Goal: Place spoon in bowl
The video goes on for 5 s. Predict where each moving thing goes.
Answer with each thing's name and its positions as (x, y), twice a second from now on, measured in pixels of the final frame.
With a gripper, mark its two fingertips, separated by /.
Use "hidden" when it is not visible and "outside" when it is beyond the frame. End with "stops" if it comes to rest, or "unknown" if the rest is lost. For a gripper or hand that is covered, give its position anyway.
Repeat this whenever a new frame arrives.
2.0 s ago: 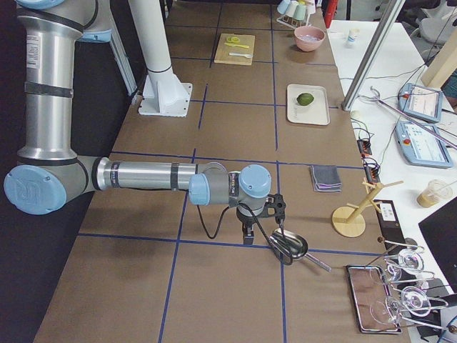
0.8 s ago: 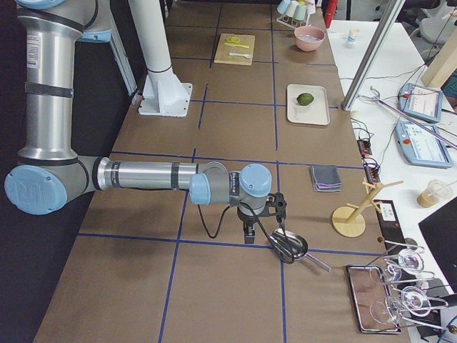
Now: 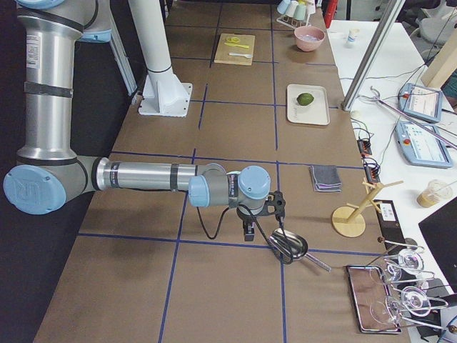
light green bowl: hidden hidden (236, 189) (236, 189) (236, 189) (241, 159) (243, 136) (243, 120) (243, 105) (243, 98) (243, 98)
robot's right gripper: (246, 209)/(247, 233) (246, 192)/(247, 214) (242, 186)/(242, 206) (238, 190)/(239, 207) (238, 195)/(238, 200) (240, 172)/(240, 173) (239, 135)/(239, 136) (235, 108)/(235, 108) (238, 107)/(237, 107) (238, 105)/(238, 106) (240, 101)/(238, 106)

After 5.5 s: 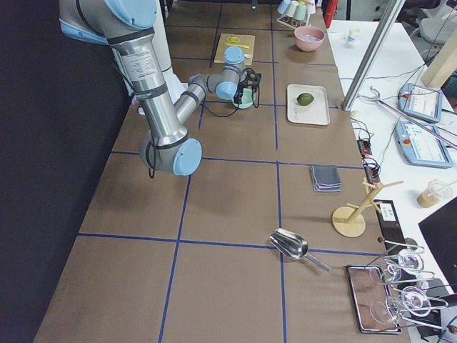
white plastic spoon: (240, 55) (240, 55) (240, 55) (240, 55) (240, 55) (240, 57) (241, 64) (242, 72) (242, 79) (238, 84) (238, 88)
robot's left gripper: (253, 9)/(252, 12) (249, 32)/(247, 37) (244, 47)/(240, 54) (242, 50)/(238, 57) (242, 52)/(238, 58) (240, 55)/(239, 57) (240, 56)/(240, 57) (243, 64)/(243, 66) (242, 80)/(242, 81) (241, 86)/(240, 88) (243, 81)/(240, 88)
robot's right gripper: (245, 90)/(240, 103) (246, 102)/(241, 118) (246, 115)/(242, 131) (246, 118)/(242, 134) (246, 118)/(242, 135) (246, 118)/(242, 135) (246, 119)/(242, 135) (250, 120)/(246, 137) (253, 124)/(250, 141) (255, 124)/(253, 141) (258, 122)/(256, 138)

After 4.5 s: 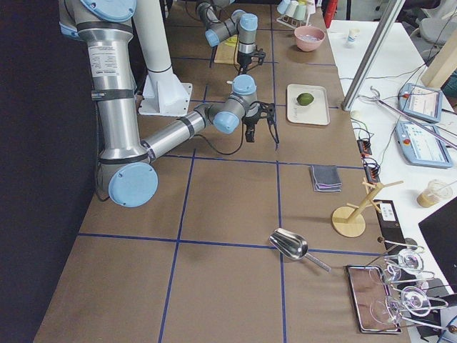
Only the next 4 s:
white plastic spoon: (239, 84) (238, 88) (237, 91) (236, 95) stops
robot's left gripper: (241, 86)/(240, 88) (243, 82)/(240, 88) (254, 61)/(250, 68) (262, 38)/(258, 45) (266, 15)/(262, 21) outside/(263, 3) outside outside outside
robot's right gripper: (255, 125)/(253, 141) (258, 122)/(256, 138) (256, 118)/(253, 135) (256, 138)/(253, 157) (255, 167)/(256, 187) (251, 187)/(254, 209) (250, 190)/(253, 212) stops

